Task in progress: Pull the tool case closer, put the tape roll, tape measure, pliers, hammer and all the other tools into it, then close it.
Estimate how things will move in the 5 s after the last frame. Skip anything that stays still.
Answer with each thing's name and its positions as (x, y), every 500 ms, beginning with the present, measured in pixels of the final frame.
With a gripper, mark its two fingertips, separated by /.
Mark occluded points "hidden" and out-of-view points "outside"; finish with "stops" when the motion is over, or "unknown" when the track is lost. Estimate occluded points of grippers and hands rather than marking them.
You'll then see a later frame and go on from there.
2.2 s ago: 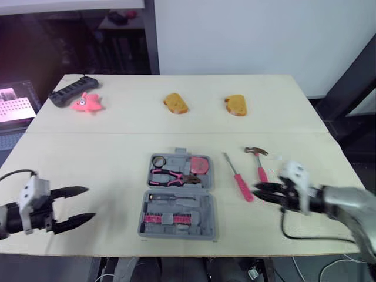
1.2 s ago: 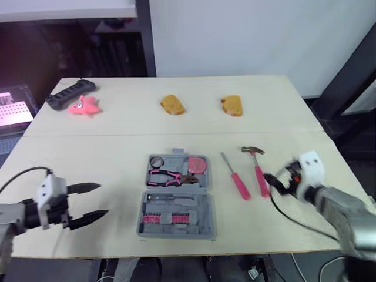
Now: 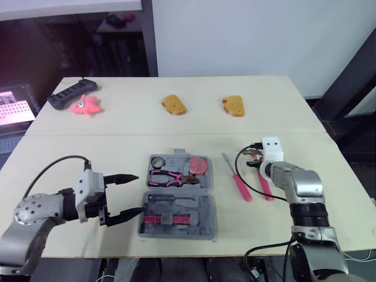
pink-handled hammer: (261, 173) (253, 181) (240, 213) (237, 221) (237, 221) (237, 221) (237, 221) (237, 221) (239, 217) (241, 207) (240, 200)
left gripper: (139, 177)/(146, 208) (138, 175)/(145, 204) (139, 174)/(145, 204) (139, 175)/(144, 205) (137, 176)/(143, 206) (134, 179)/(138, 211) (134, 182)/(137, 215) (135, 181)/(139, 214) (136, 178)/(140, 210) stops
right gripper: (258, 162)/(253, 164) (248, 169)/(243, 170) (238, 202)/(232, 205) (236, 207)/(227, 209) (244, 194)/(226, 199) (232, 187)/(232, 195) (221, 193)/(237, 199) (229, 200)/(239, 202) (235, 198)/(240, 200) (242, 200)/(244, 203) (248, 210)/(245, 214)

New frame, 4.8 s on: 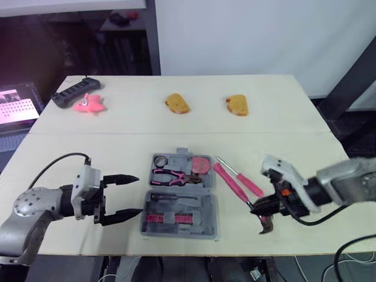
pink-handled hammer: (243, 197) (236, 204) (231, 208) (230, 209) (230, 209) (230, 209) (218, 194) (195, 179) (186, 198) (178, 209) (174, 209)
left gripper: (140, 179)/(143, 210) (140, 180)/(143, 211) (140, 180)/(144, 211) (140, 178)/(143, 210) (140, 177)/(143, 208) (140, 176)/(144, 207) (137, 172)/(141, 201) (132, 174)/(134, 202) (129, 187)/(128, 219) (128, 194)/(125, 229) (129, 193)/(126, 226)
right gripper: (253, 207)/(250, 211) (241, 215)/(237, 218) (243, 215)/(228, 220) (246, 214)/(228, 219) (244, 214)/(227, 219) (240, 215)/(228, 219) (227, 200)/(224, 203) (206, 181)/(205, 185) (196, 197)/(196, 202) (189, 206)/(188, 212) (184, 206)/(183, 214)

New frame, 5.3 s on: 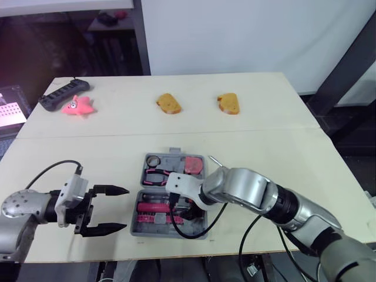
left gripper: (130, 192)/(127, 225) (130, 190)/(127, 223) (130, 189)/(128, 221) (130, 188)/(128, 221) (130, 188)/(128, 220) (130, 187)/(128, 218) (129, 186)/(129, 218) (130, 187)/(129, 218) (115, 190)/(116, 220) (85, 194)/(91, 220) (96, 193)/(101, 220)
right gripper: (182, 206)/(180, 214) (179, 204)/(178, 213) (176, 202)/(176, 211) (171, 202)/(171, 207) (165, 202)/(165, 205) (161, 203)/(161, 206) (164, 206)/(164, 209) (167, 208)/(167, 211) (196, 197)/(196, 199) (263, 200)/(255, 213) (276, 188)/(261, 207)

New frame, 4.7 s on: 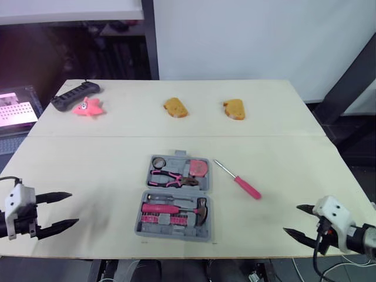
pink-handled screwdriver: (240, 179) (240, 179) (240, 179) (242, 184) (246, 210) (244, 211) (247, 211) (247, 211) (247, 211) (246, 190) (243, 197)
left gripper: (72, 194)/(79, 220) (112, 192)/(116, 220) (140, 186)/(143, 218) (141, 185)/(144, 216) (139, 185)/(139, 217) (140, 184)/(141, 216) (140, 189)/(140, 222) (143, 198)/(141, 237) (145, 196)/(143, 234) (143, 193)/(143, 229) (145, 189)/(144, 224)
right gripper: (296, 207)/(283, 229) (263, 176)/(247, 192) (248, 178)/(237, 189) (246, 184)/(240, 188) (249, 214)/(243, 216) (250, 202)/(237, 205) (254, 162)/(239, 171) (240, 200)/(258, 203) (241, 207)/(250, 209) (240, 190)/(246, 193) (243, 192)/(240, 194)

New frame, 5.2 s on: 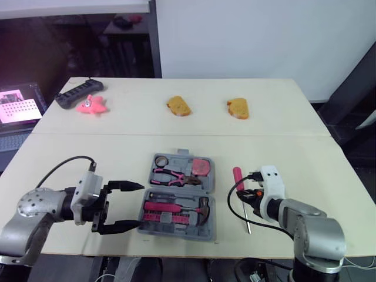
pink-handled screwdriver: (243, 199) (241, 203) (241, 202) (241, 201) (241, 201) (236, 188) (217, 179) (177, 211) (170, 224) (171, 227) (169, 228)
left gripper: (145, 187)/(145, 222) (145, 187)/(145, 221) (146, 186)/(145, 221) (146, 184)/(145, 219) (147, 182)/(146, 216) (144, 178)/(143, 211) (135, 177)/(134, 209) (118, 196)/(114, 230) (113, 206)/(107, 244) (115, 205)/(109, 243) (115, 205)/(110, 243)
right gripper: (244, 193)/(238, 194) (243, 197)/(236, 199) (249, 198)/(234, 198) (253, 198)/(232, 198) (247, 195)/(230, 195) (239, 183)/(228, 185) (219, 176)/(215, 181) (177, 209)/(177, 214) (167, 221)/(167, 227) (167, 224)/(166, 230) (163, 224)/(160, 233)

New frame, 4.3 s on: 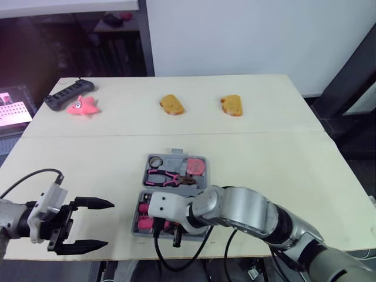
pink-handled hammer: (172, 209) (172, 209) (171, 210) (170, 210) (170, 210) (170, 210) (170, 210) (170, 210) (170, 216) (169, 224) (168, 229)
pink-handled screwdriver: (172, 226) (170, 228) (168, 229) (167, 230) (167, 230) (167, 230) (167, 230) (167, 230) (167, 238) (168, 247) (167, 252)
grey tool case: (171, 197) (171, 197) (171, 197) (171, 197) (171, 197) (171, 197) (171, 197) (171, 197) (170, 204) (169, 211) (169, 215)
left gripper: (115, 205)/(108, 243) (115, 205)/(110, 243) (116, 205)/(111, 243) (116, 205)/(112, 242) (116, 204)/(112, 240) (116, 203)/(113, 239) (116, 197)/(116, 230) (129, 182)/(132, 193) (134, 190)/(137, 194) (137, 204)/(139, 206) (139, 207)/(141, 209)
right gripper: (168, 223)/(168, 229) (164, 224)/(163, 232) (160, 225)/(157, 235) (159, 226)/(155, 237) (162, 228)/(162, 232) (160, 223)/(160, 227) (158, 206)/(158, 210) (202, 195)/(201, 198) (207, 197)/(207, 200) (200, 201)/(200, 205) (200, 204)/(200, 208)

